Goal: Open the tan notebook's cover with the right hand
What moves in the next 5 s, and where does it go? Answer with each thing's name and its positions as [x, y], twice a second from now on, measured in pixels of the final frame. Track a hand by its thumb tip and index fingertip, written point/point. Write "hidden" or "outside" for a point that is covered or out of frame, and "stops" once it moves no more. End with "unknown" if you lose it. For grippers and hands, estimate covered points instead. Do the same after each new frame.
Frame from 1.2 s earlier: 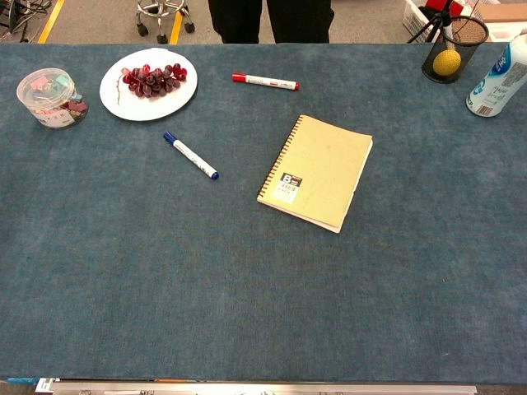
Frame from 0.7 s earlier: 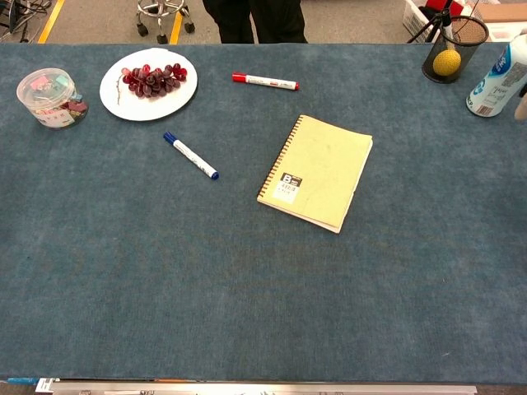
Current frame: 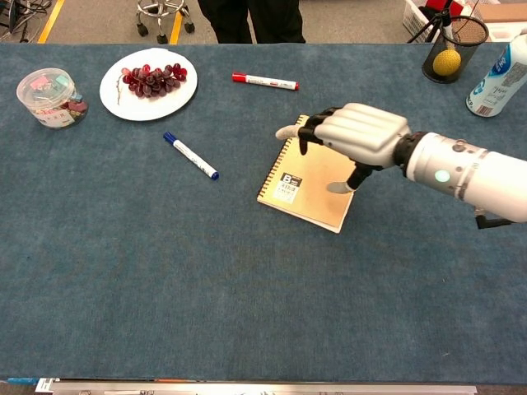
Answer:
tan spiral notebook: [317, 172] [317, 172] [330, 173] [349, 175] [349, 175] [349, 175] [349, 175] [348, 175] [345, 174] [339, 171] [339, 171]
right robot hand: [328, 188]/[277, 135] [289, 195]/[241, 149] [302, 203]/[253, 157] [339, 199]/[299, 164] [375, 193]/[351, 173] [396, 203]/[373, 183] [395, 207]/[372, 188] [390, 205]/[368, 187] [385, 202]/[365, 186] [380, 195]/[360, 180] [377, 194]/[359, 183]

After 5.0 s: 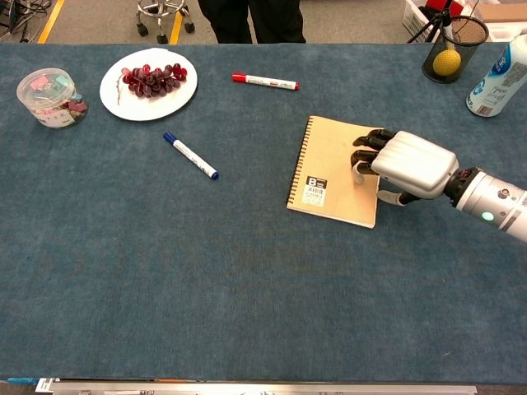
tan spiral notebook: [339, 171] [337, 169] [334, 168] [327, 165] [320, 162] [322, 160] [354, 161] [386, 163] [365, 170] [359, 177] [357, 180]
right robot hand: [377, 194]/[359, 183] [376, 192]/[352, 176] [373, 190]/[346, 172] [366, 184]/[340, 170] [356, 171]/[339, 165] [359, 158]/[346, 157] [380, 142]/[368, 145] [384, 132]/[373, 138] [310, 153]/[301, 159] [297, 177]/[261, 155] [346, 156]/[299, 109]

